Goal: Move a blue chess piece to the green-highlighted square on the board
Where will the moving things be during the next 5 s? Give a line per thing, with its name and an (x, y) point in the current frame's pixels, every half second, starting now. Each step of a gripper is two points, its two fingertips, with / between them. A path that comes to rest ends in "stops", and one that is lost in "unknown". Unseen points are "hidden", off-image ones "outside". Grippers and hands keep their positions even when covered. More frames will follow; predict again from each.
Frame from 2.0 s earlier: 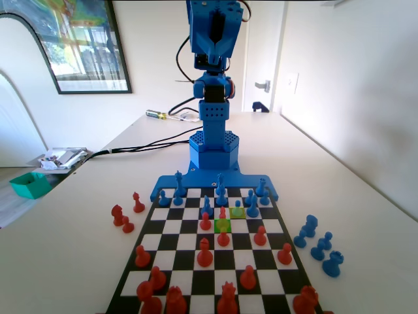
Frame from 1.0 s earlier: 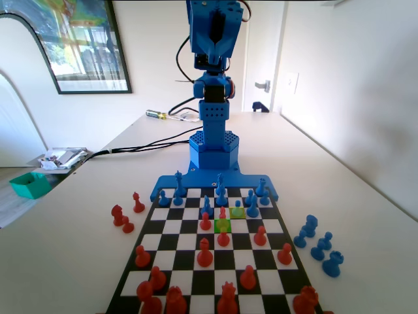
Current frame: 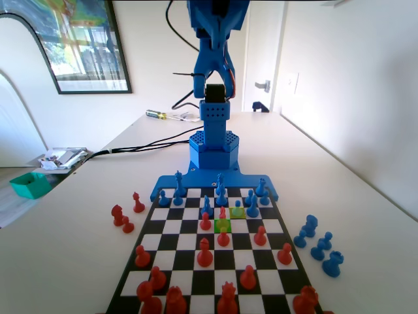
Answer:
red chess knight: (223, 219) (223, 219) (223, 219) (223, 219) (223, 219) (223, 219) (223, 219) (223, 219) (223, 219) (215, 208) (190, 193)
gripper: (213, 73)/(213, 73) (214, 151)/(214, 151) (214, 210)/(221, 209) (214, 224)/(224, 222) (216, 229)/(225, 227) (220, 230)/(229, 228) (219, 230)/(227, 228) (217, 233)/(225, 231) (217, 232)/(218, 232) (218, 228)/(219, 228) (190, 203)/(191, 203)

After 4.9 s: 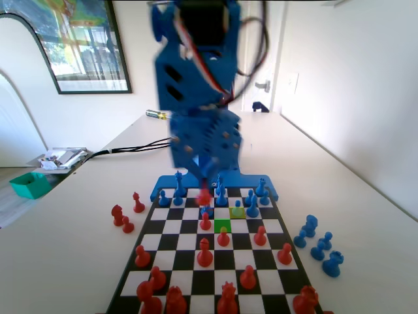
red chess knight: (204, 193) (134, 192) (99, 207) (102, 216) (104, 226) (105, 231) stops
gripper: (202, 207)/(203, 207) (130, 202)/(131, 202) (100, 215)/(101, 215) (96, 229)/(97, 230) (101, 239)/(102, 239) (110, 234)/(118, 236) (123, 193)/(131, 193) (182, 192)/(189, 192) (223, 195)/(230, 195) (228, 205)/(235, 205) (229, 213)/(236, 213)

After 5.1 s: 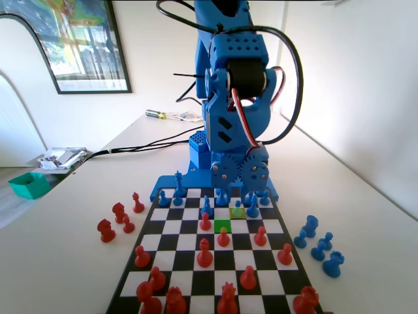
blue chess pawn: (237, 209) (237, 209) (237, 209) (237, 209) (238, 209) (236, 207) (226, 212) (221, 218) (222, 221) stops
gripper: (230, 214)/(236, 214) (233, 219)/(239, 219) (234, 218)/(240, 218) (235, 219)/(241, 219) (234, 219)/(237, 219) (231, 217)/(233, 217) (222, 224)/(224, 224) (215, 231)/(216, 231) (219, 234)/(220, 234) (218, 235)/(221, 235) (216, 226)/(223, 227)

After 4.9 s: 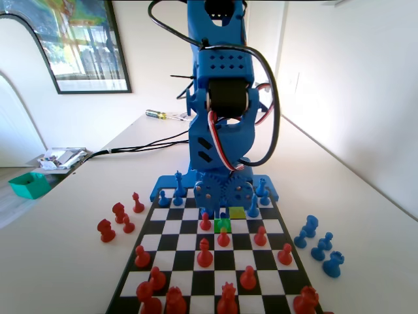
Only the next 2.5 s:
gripper: (218, 231)/(224, 231) (213, 209)/(221, 209) (207, 117)/(207, 117) (210, 77)/(210, 77) (205, 89)/(205, 89) (207, 79)/(207, 79)

